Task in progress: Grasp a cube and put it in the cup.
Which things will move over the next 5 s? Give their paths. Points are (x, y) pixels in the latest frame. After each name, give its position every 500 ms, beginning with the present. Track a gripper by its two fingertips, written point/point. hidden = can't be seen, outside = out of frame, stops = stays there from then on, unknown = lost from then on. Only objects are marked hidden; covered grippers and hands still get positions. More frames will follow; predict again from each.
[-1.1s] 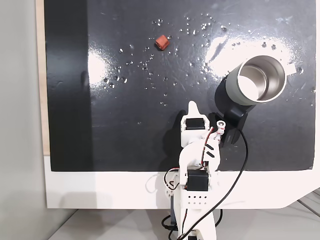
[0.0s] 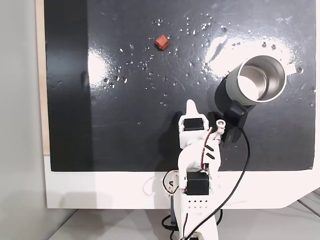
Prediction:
gripper: (192, 100)/(192, 100) (191, 67)/(191, 67) (188, 46)/(188, 46) (176, 44)/(176, 44) (171, 41)/(171, 41) (168, 44)/(163, 23) (167, 50)/(162, 30) (165, 52)/(160, 38) (164, 50)/(162, 46) (160, 37)/(159, 32) (220, 8)/outside

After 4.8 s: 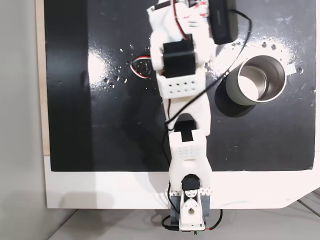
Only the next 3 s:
gripper: (175, 14)/(174, 7) (281, 31)/(285, 24) (286, 75)/(289, 69) (273, 83)/(275, 77) (267, 81)/(269, 70) (263, 80)/(268, 57) unknown

